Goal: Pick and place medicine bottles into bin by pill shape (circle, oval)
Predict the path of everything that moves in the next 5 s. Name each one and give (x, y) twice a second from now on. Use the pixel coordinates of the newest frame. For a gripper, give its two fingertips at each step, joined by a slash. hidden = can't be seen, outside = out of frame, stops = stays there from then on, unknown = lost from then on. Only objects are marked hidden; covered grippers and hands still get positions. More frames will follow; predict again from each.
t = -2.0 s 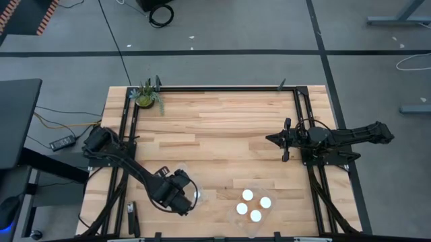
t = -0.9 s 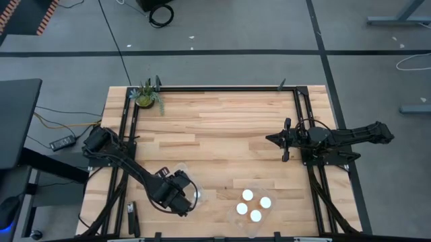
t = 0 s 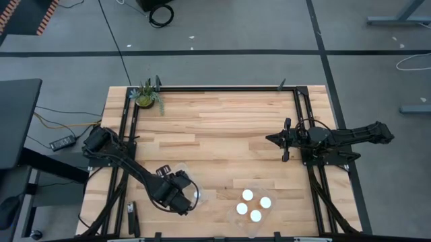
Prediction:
clear white-capped medicine bottle: (197, 196) (197, 196) (196, 196) (195, 196) (195, 196) (192, 199) (188, 203) stops
robot's left gripper: (175, 182)/(179, 190) (172, 175)/(176, 187) (170, 181)/(168, 191) (174, 186)/(168, 192) (176, 187)/(170, 192) (173, 185)/(168, 190) (173, 184)/(169, 188) (174, 184)/(170, 187) (170, 182)/(167, 185) (172, 182)/(170, 185) (174, 179)/(171, 182)

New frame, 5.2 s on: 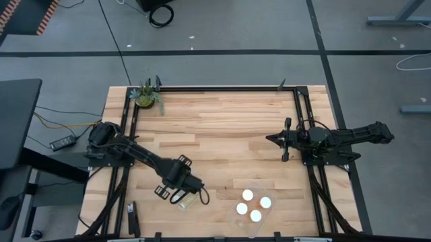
robot's left gripper: (176, 176)/(173, 180) (181, 168)/(179, 171) (183, 162)/(181, 166) (183, 160)/(182, 164) (186, 152)/(185, 156) (203, 141)/(202, 145) (211, 138)/(210, 142) (210, 138)/(210, 142) (213, 138)/(213, 142) (216, 136)/(215, 141) (216, 134)/(215, 139)
robot's right gripper: (265, 137)/(265, 137) (270, 132)/(270, 132) (267, 135)/(267, 134) (256, 127)/(256, 127) (238, 120)/(238, 120) (235, 130)/(236, 128) (230, 138)/(230, 129) (218, 148)/(217, 137) (217, 145)/(217, 134) (217, 141)/(217, 133) (217, 140)/(217, 134)

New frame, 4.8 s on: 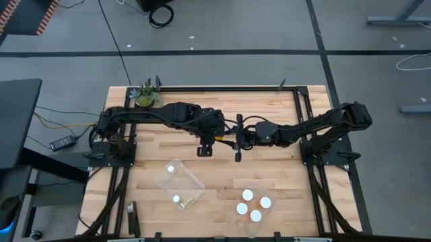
orange medicine bottle: (218, 137) (218, 136) (222, 134) (228, 130) (233, 130) (233, 129) (234, 127) (237, 126) (238, 125) (236, 127) (234, 129)
robot's left gripper: (216, 135)/(215, 139) (216, 134)/(215, 139) (213, 126)/(212, 136) (209, 124)/(209, 133) (219, 131)/(219, 139) (227, 127)/(227, 136) (232, 124)/(233, 135) (237, 120)/(237, 129) (237, 120)/(237, 128) (237, 121)/(237, 128) (233, 126)/(233, 132)
robot's right gripper: (217, 140)/(217, 135) (217, 139)/(217, 134) (217, 138)/(218, 133) (227, 133)/(228, 127) (236, 132)/(237, 126) (236, 132)/(236, 127) (236, 131)/(237, 125) (238, 127)/(239, 121) (242, 127)/(242, 121) (240, 128)/(241, 122) (241, 134)/(242, 123)

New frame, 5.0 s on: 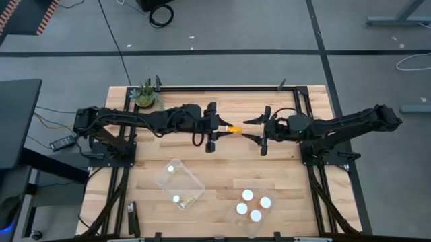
orange medicine bottle: (234, 129) (216, 140) (191, 165) (180, 182) hidden hidden hidden hidden hidden hidden hidden
robot's left gripper: (233, 126)/(233, 132) (215, 137)/(216, 143) (190, 163)/(191, 167) (180, 178)/(181, 183) (175, 181)/(177, 186) (175, 177)/(177, 182) (176, 177)/(178, 183) (178, 171)/(180, 182) (188, 185)/(187, 196) (189, 192)/(189, 200) (190, 193)/(190, 201)
robot's right gripper: (241, 134)/(242, 123) (254, 130)/(256, 120) stops

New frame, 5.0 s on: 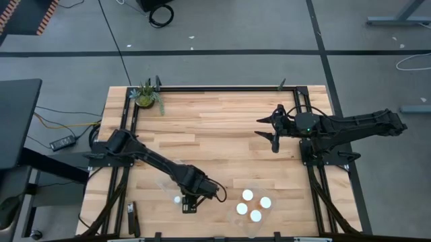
small white-capped pill bottle: (178, 201) (178, 201) (175, 197) (171, 192) (171, 192) (172, 190) stops
robot's left gripper: (190, 193)/(190, 201) (191, 195)/(191, 204) (187, 189)/(188, 196) (185, 191)/(186, 197) (181, 190)/(182, 199) (182, 191)/(182, 197) (181, 191)/(181, 196) (184, 190)/(184, 196) (202, 173)/(202, 178) (229, 141)/(230, 147) (235, 130)/(236, 136)

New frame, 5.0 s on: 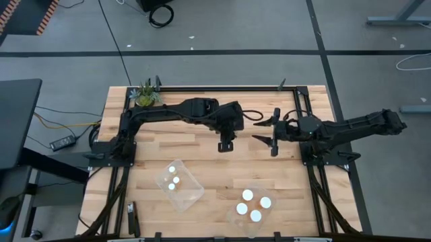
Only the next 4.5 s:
robot's left gripper: (235, 130)/(236, 136) (236, 130)/(236, 136) (236, 130)/(236, 136) (235, 128)/(236, 134) (235, 123)/(236, 129) (246, 119)/(247, 125) (249, 120)/(250, 126) (248, 121)/(249, 128) (242, 120)/(240, 129) (242, 131)/(234, 135)
robot's right gripper: (252, 136)/(253, 125) (241, 138)/(242, 128) (238, 135)/(240, 125) (238, 136)/(239, 129) (239, 136)/(241, 128) (239, 133)/(241, 123) (239, 130)/(242, 121) (240, 129)/(241, 124) (240, 130)/(242, 125) (239, 138)/(239, 134)

